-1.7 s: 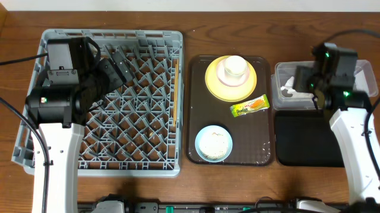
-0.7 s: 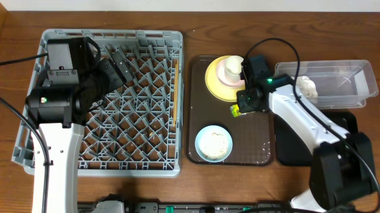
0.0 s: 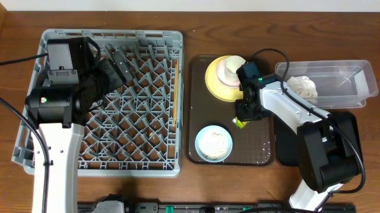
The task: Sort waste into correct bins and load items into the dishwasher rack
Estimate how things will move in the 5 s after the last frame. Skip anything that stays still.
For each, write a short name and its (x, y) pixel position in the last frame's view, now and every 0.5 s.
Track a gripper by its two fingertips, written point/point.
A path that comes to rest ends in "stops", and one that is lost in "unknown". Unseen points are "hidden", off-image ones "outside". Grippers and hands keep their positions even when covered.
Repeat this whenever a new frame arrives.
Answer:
yellow-green snack wrapper: (249, 111) (250, 112) (251, 113) (250, 112) (250, 112) (250, 112) (249, 111) (249, 111) (249, 111) (249, 112) (264, 87)
robot's right gripper: (246, 118)/(249, 118) (240, 126)/(244, 126) (248, 111)/(254, 112) (248, 117)/(257, 121) (249, 114)/(260, 119) (247, 111)/(262, 118) (247, 112)/(261, 119) (247, 107)/(262, 116) (240, 110)/(255, 118) (245, 114)/(248, 116) (256, 86)/(256, 86)

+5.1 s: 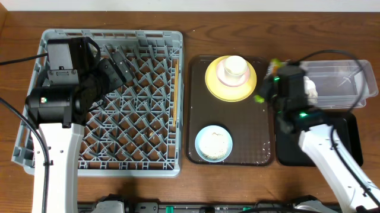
yellow-green snack wrapper: (267, 81) (313, 74) (320, 80) (309, 91) stops
light blue bowl: (214, 143) (214, 143) (214, 143) (214, 143) (214, 143) (214, 143) (217, 141) (231, 130) (240, 124) stops
rice food scraps: (214, 144) (214, 144) (214, 144) (214, 144) (214, 144) (214, 144) (217, 142) (231, 132) (240, 126) hidden hidden
robot's right gripper: (268, 81)/(268, 81) (324, 74)/(324, 74) (322, 70)/(326, 80) (309, 67)/(323, 87) (243, 109)/(253, 108) (205, 140)/(215, 135) (211, 142)/(221, 138) (233, 127)/(244, 125) (235, 110)/(249, 107) (228, 129)/(242, 123) (226, 134)/(239, 128)

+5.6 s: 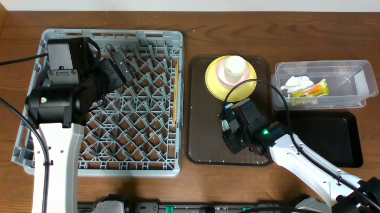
light blue bowl: (240, 124) (240, 124) (241, 124) (251, 128) (289, 135) (314, 137) (315, 136) (311, 140) (310, 139) (310, 136) (312, 134)
rice food scraps: hidden hidden hidden hidden hidden (315, 141) (317, 142) (314, 146) (313, 147) stops
robot's right gripper: (224, 139)/(232, 134) (226, 141)/(231, 138) (229, 138)/(229, 138) (235, 131)/(235, 131) (279, 132)/(279, 132) (305, 127)/(305, 127) (311, 125)/(311, 125) (311, 131)/(311, 131) stops

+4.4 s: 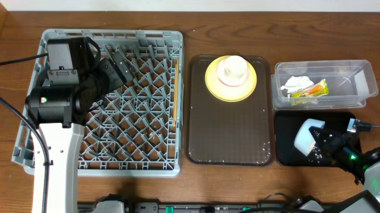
light blue bowl: (309, 137) (312, 134) (314, 132) (317, 129) (320, 125) (321, 125) (320, 125) (317, 124) (267, 105) (233, 121) (223, 130)
robot's right gripper: (311, 129)/(311, 129) (308, 131)/(308, 131) (318, 130)/(318, 130) (323, 124)/(323, 124) (325, 123)/(325, 123) (328, 121)/(328, 121) (326, 122)/(326, 122) (325, 119)/(325, 119) (258, 107)/(258, 107) (215, 128)/(215, 128) (208, 136)/(223, 130)

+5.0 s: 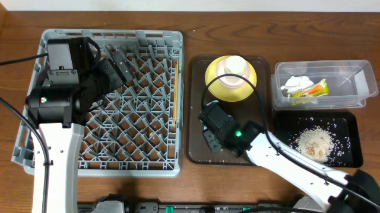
robot's right gripper: (208, 136)/(223, 130) (236, 78)/(241, 77) (227, 92)/(227, 92) (223, 99)/(223, 99) (227, 102)/(227, 102) (222, 77)/(233, 73) (223, 80)/(232, 77) (225, 81)/(234, 78) (231, 71)/(244, 67) (311, 55)/(345, 63) (314, 56)/(348, 64)

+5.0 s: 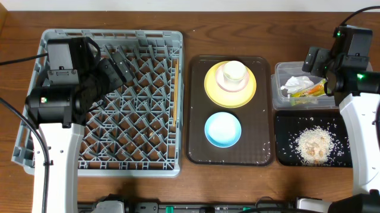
robot's left gripper: (103, 82)/(129, 65) (103, 82)/(129, 65) (103, 82)/(129, 65) (115, 71)/(133, 59) (192, 80)/(207, 79) (232, 76)/(245, 78) (194, 83)/(207, 82) (204, 96)/(212, 95) (204, 98)/(210, 96) (204, 96)/(210, 95) (201, 105)/(207, 104)

